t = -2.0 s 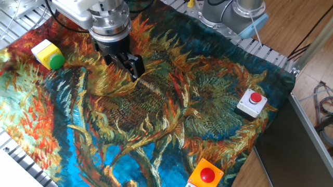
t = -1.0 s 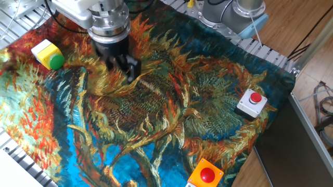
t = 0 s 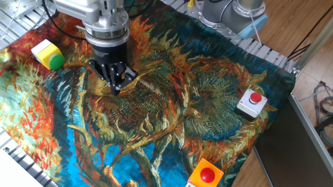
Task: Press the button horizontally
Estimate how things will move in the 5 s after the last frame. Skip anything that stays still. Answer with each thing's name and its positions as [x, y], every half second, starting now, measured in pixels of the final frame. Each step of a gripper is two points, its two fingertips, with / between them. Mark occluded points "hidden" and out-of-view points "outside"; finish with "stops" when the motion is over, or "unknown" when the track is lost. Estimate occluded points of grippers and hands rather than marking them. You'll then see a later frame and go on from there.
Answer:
gripper: [118, 92]/[118, 92] [115, 87]/[115, 87] [112, 76]/[111, 76] [110, 72]/[109, 71] [101, 65]/[100, 65] [99, 65]/[99, 65] [95, 68]/[94, 68] [95, 70]/[95, 70] [86, 72]/[85, 72] [89, 73]/[88, 73] [80, 70]/[79, 70]

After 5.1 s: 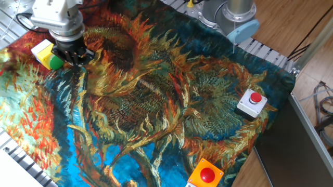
gripper: [79, 69]/[78, 69] [78, 69]/[77, 69] [73, 69]/[73, 69] [67, 69]/[67, 69] [67, 70]/[66, 69] [67, 67]/[67, 67] [64, 66]/[64, 66] [61, 65]/[60, 65] [57, 63]/[57, 63] [54, 61]/[54, 61] [60, 63]/[60, 63]

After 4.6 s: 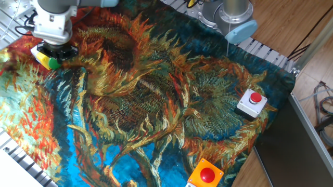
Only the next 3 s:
gripper: [55, 62]/[55, 62] [60, 62]/[60, 62] [61, 61]/[61, 61] [63, 64]/[63, 64] [68, 64]/[67, 64] [78, 71]/[78, 71] [80, 70]/[79, 70]

